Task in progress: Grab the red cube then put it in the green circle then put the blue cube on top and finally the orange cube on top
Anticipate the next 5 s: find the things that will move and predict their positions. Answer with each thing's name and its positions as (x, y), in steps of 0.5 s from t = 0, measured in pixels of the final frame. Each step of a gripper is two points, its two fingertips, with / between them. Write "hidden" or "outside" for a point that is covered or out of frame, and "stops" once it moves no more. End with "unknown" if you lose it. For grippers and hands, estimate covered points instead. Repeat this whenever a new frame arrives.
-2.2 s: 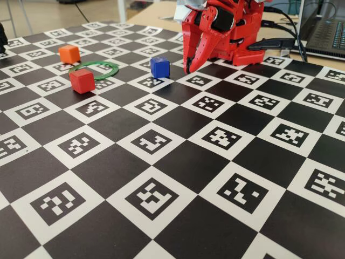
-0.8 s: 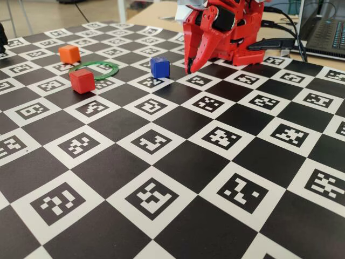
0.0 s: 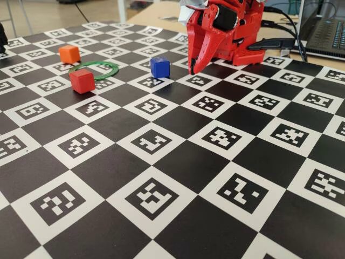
red robot gripper: (195, 73)/(191, 74) (191, 51)/(190, 50) (188, 33)/(190, 31) outside outside outside (54, 5)/(93, 5) (42, 13)/(91, 15) (48, 48)/(95, 43) (54, 83)/(98, 72) (54, 89)/(98, 78)

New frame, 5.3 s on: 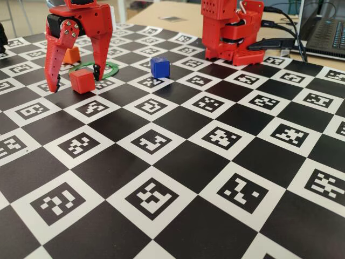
red cube: (82, 81) (82, 81) (82, 81) (82, 81) (82, 81) (83, 81) (87, 79) hidden hidden (107, 0) (101, 10)
red robot gripper: (54, 91)/(98, 80) (53, 91)/(98, 80) (51, 92)/(98, 83) (53, 95)/(99, 85) (58, 94)/(99, 85) (70, 93)/(99, 84) (76, 90)/(100, 82) outside outside (95, 6)/(115, 1) (90, 19)/(110, 13)

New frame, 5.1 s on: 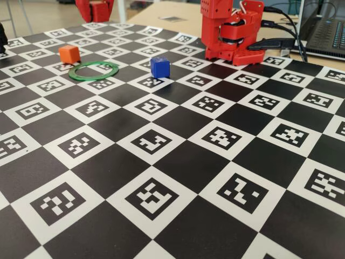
red cube: (99, 12) (93, 33) (89, 49) (89, 54) (90, 56) (91, 59) (91, 60) (94, 64) stops
red robot gripper: (88, 22)/(108, 16) (82, 43)/(103, 37) (79, 59)/(99, 53) (79, 64)/(99, 58) (79, 66)/(100, 60) (81, 69)/(101, 63) (81, 70)/(101, 63) (85, 74)/(105, 66) (85, 74)/(105, 66) (85, 74)/(105, 66) (71, 76)/(106, 66)

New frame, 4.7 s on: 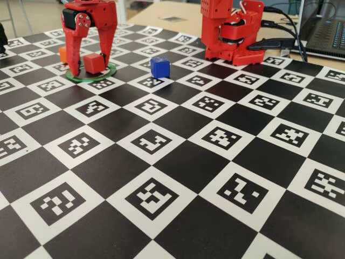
red robot gripper: (75, 76)/(106, 66) (68, 76)/(106, 66) (67, 74)/(107, 66) outside outside outside outside outside (134, 58)/(176, 50) (133, 69)/(174, 61) (133, 77)/(173, 68)

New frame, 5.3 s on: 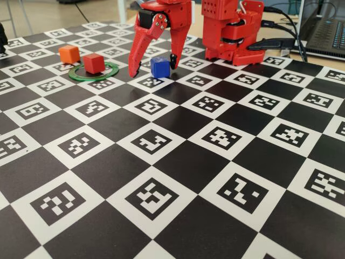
blue cube: (160, 67) (160, 67) (160, 67) (160, 67) (157, 64) (149, 54) (142, 44) (126, 33) (105, 21) (88, 13) (85, 23)
red robot gripper: (133, 77)/(174, 69) (130, 75)/(176, 71) (131, 75)/(175, 71) (133, 74)/(174, 71) (132, 70)/(170, 67) (130, 61)/(161, 57) (127, 52)/(153, 48) (114, 41)/(137, 36) (93, 29)/(116, 24) (76, 22)/(99, 17) (73, 31)/(94, 27)

